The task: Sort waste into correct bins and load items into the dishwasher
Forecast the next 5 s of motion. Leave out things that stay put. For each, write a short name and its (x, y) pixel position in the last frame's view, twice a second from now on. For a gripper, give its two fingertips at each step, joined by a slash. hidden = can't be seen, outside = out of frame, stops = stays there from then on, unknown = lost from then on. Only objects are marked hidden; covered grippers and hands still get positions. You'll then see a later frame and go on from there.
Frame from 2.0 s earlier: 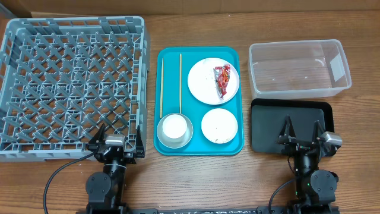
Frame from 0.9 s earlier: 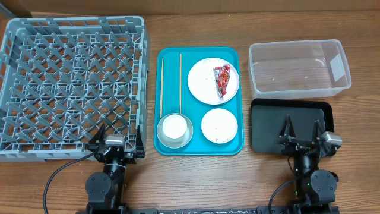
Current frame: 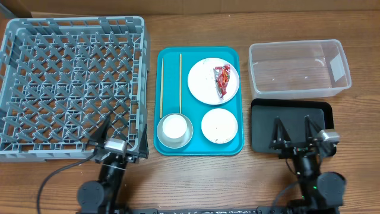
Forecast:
white cup: (175, 126) (175, 126) (175, 126) (175, 126) (182, 104) (198, 75) (181, 81) (172, 79) (170, 71) (169, 64) (170, 60)
robot's left gripper: (111, 116)/(145, 124) (117, 85)/(150, 93) (124, 97)/(151, 92) (94, 112)/(120, 100) (98, 109)/(125, 98) (154, 62)/(155, 69) (172, 71)/(169, 80) (175, 73)/(172, 82) (176, 73)/(173, 83) (176, 68)/(173, 80) (175, 68)/(173, 77)
robot's right gripper: (277, 118)/(306, 116) (285, 82)/(319, 86) (197, 113)/(222, 109) (183, 125)/(193, 124) (197, 99)/(197, 99) (217, 68)/(217, 68) (198, 69)/(198, 69) (185, 64)/(185, 64) (187, 52)/(187, 52) stops

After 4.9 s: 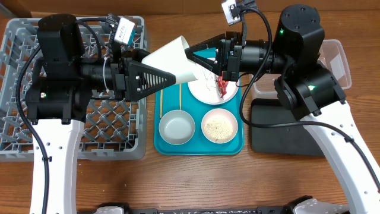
white cup: (170, 61) (170, 56) (134, 42) (112, 91) (102, 115) (101, 132) (108, 136) stops
robot's left gripper: (175, 68)/(173, 77) (174, 62)/(172, 73) (138, 52)/(136, 55) (105, 107)/(119, 94) (72, 135)/(90, 121) (97, 142)/(112, 129) (89, 134)/(114, 113) (141, 97)/(171, 98) (136, 96)/(167, 98) (118, 94)/(154, 96) (119, 95)/(155, 97)
robot's right gripper: (187, 53)/(187, 53) (190, 60)/(197, 51) (210, 68)/(223, 68) (219, 81)/(239, 83) (218, 86)/(238, 87) (218, 86)/(239, 87) (217, 87)/(241, 89) (220, 81)/(239, 82) (200, 72)/(215, 71) (203, 77)/(214, 76) (209, 78)/(209, 78)

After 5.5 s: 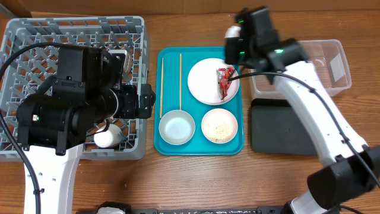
crumpled white napkin: (233, 34) (267, 80) (267, 80) (267, 80) (267, 80) (267, 80) hidden (267, 80) (267, 80) hidden hidden
red wrapper: (225, 82) (225, 82) (225, 82) (225, 84) (247, 70) (260, 69) (259, 73) (259, 73) (259, 73) hidden hidden
pale pink bowl: (219, 125) (219, 125) (219, 125) (219, 125) (219, 125) (219, 125) (219, 125) (219, 125) (219, 125) (227, 120) (235, 116)
white rice: (219, 129) (219, 129) (219, 129) (219, 129) (219, 129) (219, 129) (219, 129) (219, 129) (219, 129) (228, 125) (238, 120)
robot's right gripper: (232, 51)/(232, 51) (263, 75)/(273, 76) (214, 74)/(230, 73) (221, 89)/(224, 89) (236, 69)/(236, 69) (255, 71)/(274, 73) (240, 84)/(257, 85) (202, 130)/(210, 126) (205, 137)/(210, 134) (205, 139)/(212, 136) (210, 136)/(210, 136)

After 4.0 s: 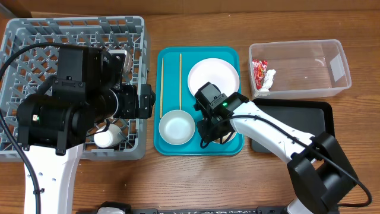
pale pink bowl: (219, 125) (227, 120) (235, 116) (243, 111) (255, 114) (266, 116) (269, 112) (275, 110) (280, 112) (269, 115) (247, 118)
white rice: (219, 129) (228, 125) (238, 120) (247, 116) (263, 121) (276, 126) (277, 130) (275, 131) (275, 129) stops
robot's right gripper: (205, 137)/(210, 134) (205, 139)/(212, 136) (210, 136)/(210, 136) (232, 109)/(232, 109) (254, 117)/(254, 117) (263, 114)/(263, 114) (270, 105)/(270, 105) (277, 105)/(277, 105) (287, 107)/(287, 107) (287, 110)/(286, 110) (266, 122)/(266, 122)

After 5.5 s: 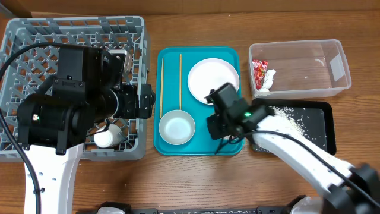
robot's left gripper: (119, 96)/(155, 97) (119, 96)/(155, 97) (119, 96)/(155, 97) (119, 96)/(155, 97) (119, 96)/(155, 97) (119, 96)/(155, 97) (119, 96)/(155, 97) (124, 83)/(159, 81) (155, 107)/(181, 108) (155, 117)/(174, 119) (152, 119)/(169, 118)
robot's right gripper: (214, 126)/(215, 126) (204, 113)/(218, 108) (248, 87)/(287, 81) (290, 113)/(321, 118) (282, 119)/(310, 121) stops

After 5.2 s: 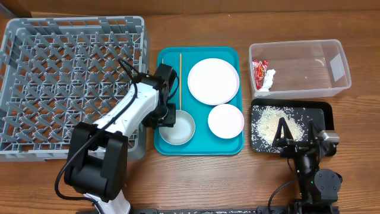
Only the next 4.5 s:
grey bowl: (177, 127) (177, 117) (127, 106) (48, 98) (17, 89) (28, 79) (37, 77) (50, 80) (61, 82) (71, 84)
robot's left gripper: (156, 125)/(168, 124) (162, 128)/(163, 128) (81, 98)/(81, 98) (16, 104)/(16, 103) (15, 95)/(15, 95) (25, 80)/(25, 80) (30, 78)/(30, 78) (36, 76)/(53, 80) (57, 50)/(80, 49) (173, 68)/(192, 74)

